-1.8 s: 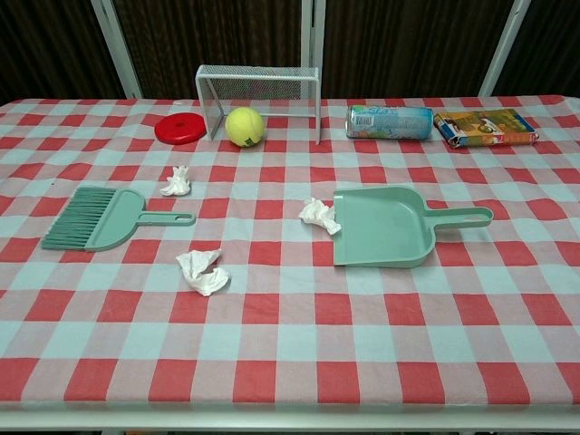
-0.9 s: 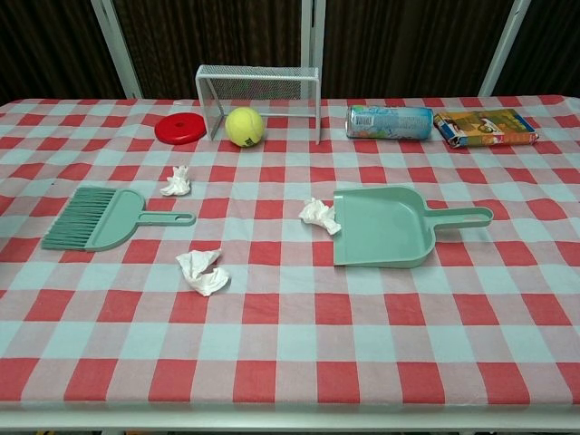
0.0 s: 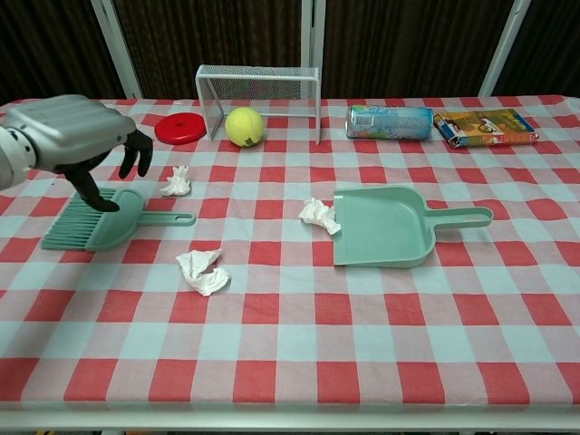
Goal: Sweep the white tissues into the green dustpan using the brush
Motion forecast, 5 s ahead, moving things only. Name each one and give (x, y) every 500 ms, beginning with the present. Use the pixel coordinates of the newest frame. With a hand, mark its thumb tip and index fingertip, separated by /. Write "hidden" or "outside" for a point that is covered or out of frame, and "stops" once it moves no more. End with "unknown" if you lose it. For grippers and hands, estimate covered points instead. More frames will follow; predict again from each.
green hand brush: (111, 218) (111, 218) (111, 218) (109, 217) (90, 205) (53, 186) (36, 196) (39, 196) (38, 196) (44, 188) (92, 179)
green dustpan: (396, 227) (396, 227) (396, 227) (396, 227) (396, 227) (396, 227) (396, 227) (396, 227) (392, 222) (388, 212) (384, 210)
left robot hand: (117, 208)/(142, 174) (137, 221)/(160, 193) (150, 230)/(169, 207) (150, 227)/(166, 205) (131, 205)/(142, 185) (92, 176)/(93, 154) (75, 188)/(76, 165) (78, 188)/(80, 165) (77, 187)/(79, 165) (79, 176)/(81, 156) (121, 163)/(122, 146)
right robot hand: outside outside outside outside outside (559, 195)/(548, 160) (475, 231)/(468, 201) (460, 229)/(459, 207) (452, 225)/(454, 202) (448, 212)/(451, 190) (443, 207)/(446, 185)

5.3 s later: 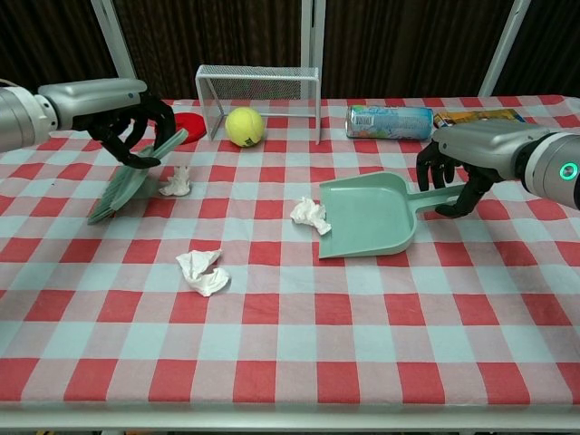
green hand brush: (130, 178) (199, 192) (234, 185) (215, 197) (196, 231) (194, 222) (202, 229) (243, 217) (284, 202) (271, 181) (199, 158)
green dustpan: (380, 214) (351, 217) (340, 216) (337, 221) (337, 227) (333, 234) (330, 236) (318, 236) (306, 234) (307, 233) (313, 233)
small crumpled white tissue: (177, 182) (213, 190) (254, 204) (266, 209) (266, 211) (261, 218) (258, 219) (268, 226) (296, 225) (305, 219) (300, 212)
medium crumpled white tissue: (310, 215) (293, 216) (289, 217) (287, 223) (286, 233) (280, 241) (276, 244) (282, 240) (305, 234) (320, 230) (324, 229)
large crumpled white tissue: (202, 272) (202, 272) (220, 281) (222, 286) (218, 286) (209, 274) (204, 272) (243, 259) (286, 248) (299, 243) (303, 241)
left robot hand: (159, 162)/(160, 147) (222, 177)/(225, 160) (254, 161)/(265, 143) (235, 169)/(243, 152) (216, 200)/(214, 183) (214, 189)/(208, 175) (223, 194)/(216, 181) (264, 182)/(257, 170) (308, 168)/(299, 156) (295, 146)/(285, 134) (222, 130)/(215, 115)
right robot hand: (437, 209)/(440, 188) (407, 214)/(410, 193) (396, 213)/(398, 192) (391, 214)/(391, 193) (391, 215)/(388, 194) (386, 218)/(382, 198) (382, 220)/(379, 199) (372, 222)/(369, 201) (361, 223)/(361, 201) (365, 225)/(362, 202) (378, 234)/(368, 202)

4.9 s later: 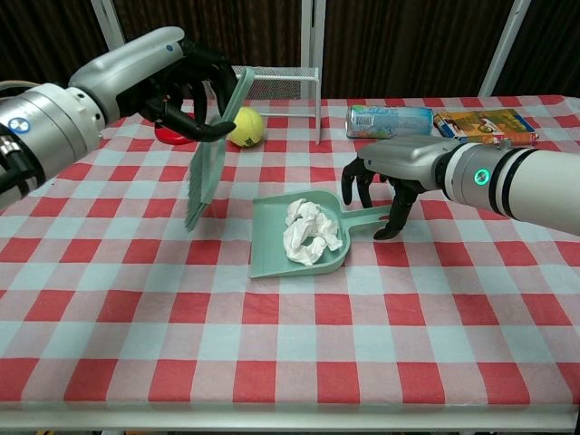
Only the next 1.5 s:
green hand brush: (212, 156) (141, 184) (123, 211) (127, 213)
left robot hand: (234, 126)/(226, 111) (167, 154)/(172, 138) (125, 160)/(146, 135) (99, 147)/(118, 101)
right robot hand: (375, 237)/(367, 207) (421, 205)/(402, 167) (499, 167)/(476, 123) (545, 150)/(520, 103)

